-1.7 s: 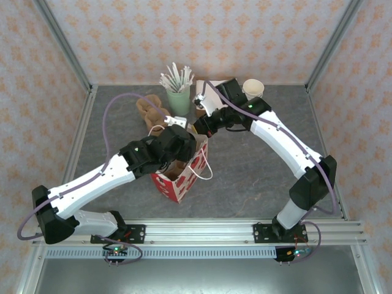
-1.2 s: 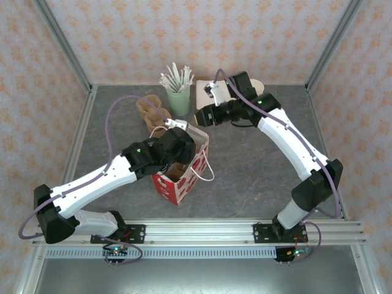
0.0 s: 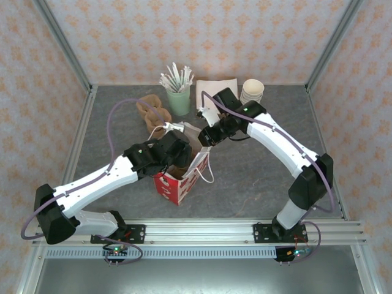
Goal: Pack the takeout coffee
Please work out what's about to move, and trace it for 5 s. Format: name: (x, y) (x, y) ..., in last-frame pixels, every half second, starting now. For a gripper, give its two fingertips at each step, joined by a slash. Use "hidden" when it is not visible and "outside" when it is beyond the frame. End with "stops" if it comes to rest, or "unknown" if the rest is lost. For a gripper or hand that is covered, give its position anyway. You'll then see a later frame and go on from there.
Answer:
red and white paper bag: (181, 165) (180, 165) (180, 165) (180, 165) (179, 166) (181, 165) (183, 164) (184, 157) (185, 152) (185, 154) (184, 157)
green coffee cup with black lid: hidden hidden hidden hidden hidden hidden (183, 149) (182, 146) (183, 140) (187, 142) (190, 148)
brown pulp cup carrier: (183, 167) (183, 168) (183, 168) (183, 169) (183, 170) (184, 168) (185, 166) (186, 162) (187, 160) (187, 161) (186, 163)
robot's left gripper: (171, 146)/(186, 149) (171, 149)/(186, 152) (174, 149)/(189, 152) (174, 149)/(188, 153) (175, 151)/(189, 154) (175, 151)/(190, 155) (173, 144)/(188, 148) (172, 141)/(187, 144) (169, 134)/(185, 137) (179, 134)/(194, 137) (180, 143)/(195, 146)
robot's right gripper: (201, 143)/(204, 140) (201, 146)/(203, 144) (202, 146)/(204, 144) (203, 148)/(205, 145) (201, 148)/(205, 145) (199, 145)/(203, 142) (202, 138)/(204, 136) (203, 128)/(203, 128) (205, 126)/(205, 126) (205, 132)/(205, 132) (204, 132)/(204, 132)

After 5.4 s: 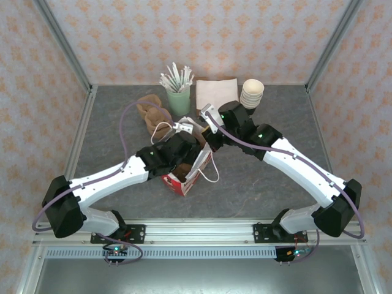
robot's left gripper: (181, 143)/(195, 146) (182, 142)/(196, 146) (179, 143)/(194, 146) (178, 144)/(193, 147) (181, 145)/(195, 148) (184, 146)/(197, 149) (185, 149)/(199, 152) (185, 150)/(199, 154) (186, 150)/(199, 153) (183, 149)/(198, 152) (178, 147)/(199, 152)
robot's right gripper: (204, 132)/(204, 132) (204, 134)/(204, 134) (205, 133)/(205, 133) (206, 134)/(206, 133) (208, 135)/(208, 134) (210, 135)/(210, 134) (206, 127)/(218, 121) (204, 125)/(218, 123) (202, 129)/(216, 126) (204, 133)/(209, 131) (206, 133)/(206, 133)

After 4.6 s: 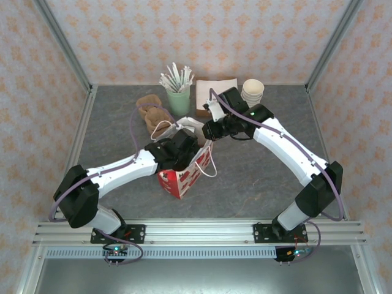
red and white paper bag: (184, 159) (183, 158) (182, 158) (183, 157) (188, 154) (191, 152) (191, 152) (192, 151) (196, 149) stops
green coffee cup with black lid: (190, 154) (190, 153) (191, 152) (192, 152) (195, 149) (197, 148) (198, 148) (198, 148) (205, 146) stops
brown pulp cup carrier: hidden hidden (186, 163) (186, 162) (190, 159) (193, 158) (193, 158) (194, 157) (199, 156) stops
robot's left gripper: (181, 148)/(198, 152) (177, 146)/(199, 151) (177, 143)/(200, 148) (178, 142)/(201, 146) (183, 138)/(205, 142) (186, 137)/(209, 140) (186, 139)/(208, 142) (186, 132)/(209, 135) (191, 125)/(214, 128) (182, 93)/(208, 94) (159, 90)/(186, 88)
robot's right gripper: (205, 133)/(208, 132) (206, 133)/(206, 133) (206, 132)/(206, 132) (206, 132)/(208, 131) (205, 129)/(213, 126) (210, 125)/(218, 122) (214, 130)/(222, 127) (217, 129)/(224, 126) (217, 123)/(224, 119) (215, 110)/(226, 106) (225, 99)/(240, 104)

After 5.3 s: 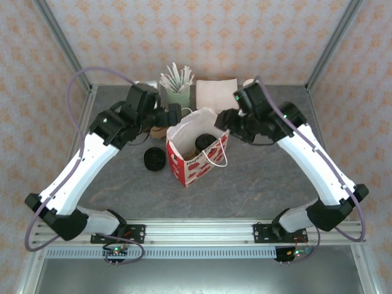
red and white paper bag: (196, 149) (196, 149) (204, 150) (211, 151) (219, 151) (214, 151) stops
green coffee cup with black lid: (205, 146) (205, 146) (210, 147) (213, 148) stops
brown pulp cup carrier: (199, 156) (199, 156) (206, 158) (211, 159) stops
robot's left gripper: (150, 111)/(176, 110) (160, 132)/(183, 131) (182, 143)/(204, 144) (192, 149)/(215, 151) (201, 151)/(224, 154) (179, 129)/(205, 134) (150, 97)/(176, 95) (164, 78)/(179, 76) (173, 84)/(183, 83) (171, 86)/(180, 85) (173, 89)/(182, 89)
robot's right gripper: (220, 124)/(234, 131) (226, 131)/(241, 139) (231, 127)/(245, 136) (230, 130)/(244, 138) (234, 132)/(249, 137) (245, 128)/(261, 131) (258, 134)/(273, 137) (262, 140)/(276, 143) (264, 147)/(275, 150) stops

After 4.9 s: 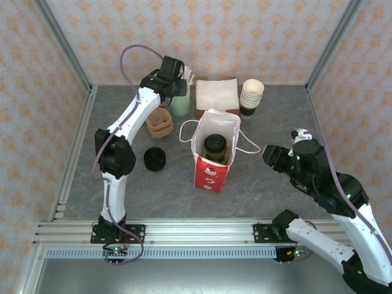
white wrapped straw: hidden hidden hidden hidden hidden hidden hidden (171, 76) (170, 75) (176, 90) (190, 131)
robot's left gripper: (173, 87)/(181, 87) (173, 89)/(181, 89) (174, 87)/(181, 87) (173, 89)/(181, 90) (171, 86)/(178, 86) (171, 86)/(176, 86) (173, 87)/(175, 87) (167, 74)/(168, 74) (147, 54)/(149, 54) (167, 90)/(169, 90) (184, 130)/(185, 131)
robot's right gripper: (266, 148)/(277, 151) (266, 148)/(277, 151) (267, 147)/(277, 150) (266, 146)/(277, 149) (266, 145)/(277, 148) (266, 145)/(277, 148) (267, 144)/(278, 147) (269, 142)/(280, 145) (268, 138)/(280, 142) (263, 130)/(276, 135) (258, 128)/(269, 132)

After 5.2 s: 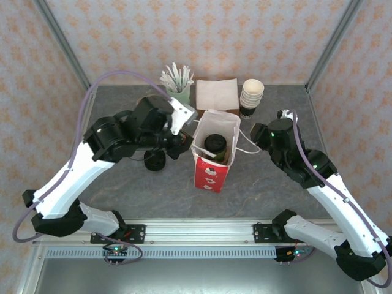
red and white paper bag: (214, 151) (214, 151) (214, 151) (214, 151) (214, 151) (214, 151) (205, 150) (192, 148) (185, 147) stops
green coffee cup with black lid: (216, 148) (216, 148) (216, 148) (216, 148) (216, 148) (215, 148) (206, 146) (191, 144) (185, 143) stops
brown pulp cup carrier: (214, 159) (214, 159) (214, 159) (214, 159) (214, 159) (214, 159) (206, 157) (193, 155) (187, 154) stops
white wrapped straw: (196, 148) (214, 160) hidden hidden hidden hidden hidden hidden hidden hidden hidden
robot's left gripper: (190, 139)/(192, 140) (203, 144)/(209, 150) (184, 115)/(202, 125) (190, 118)/(206, 123) (190, 124)/(200, 127) (195, 127)/(198, 128) (187, 126)/(187, 126) (169, 126)/(169, 126) (163, 129)/(163, 129) (158, 130)/(170, 130) (148, 124)/(162, 124)
robot's right gripper: (257, 127)/(269, 132) (257, 128)/(269, 133) (257, 128)/(269, 133) (258, 131)/(270, 136) (253, 131)/(265, 136) (248, 126)/(260, 130) (238, 117)/(247, 121) (225, 102)/(234, 106) (215, 95)/(223, 98) (209, 92)/(218, 95) (212, 97)/(223, 98)

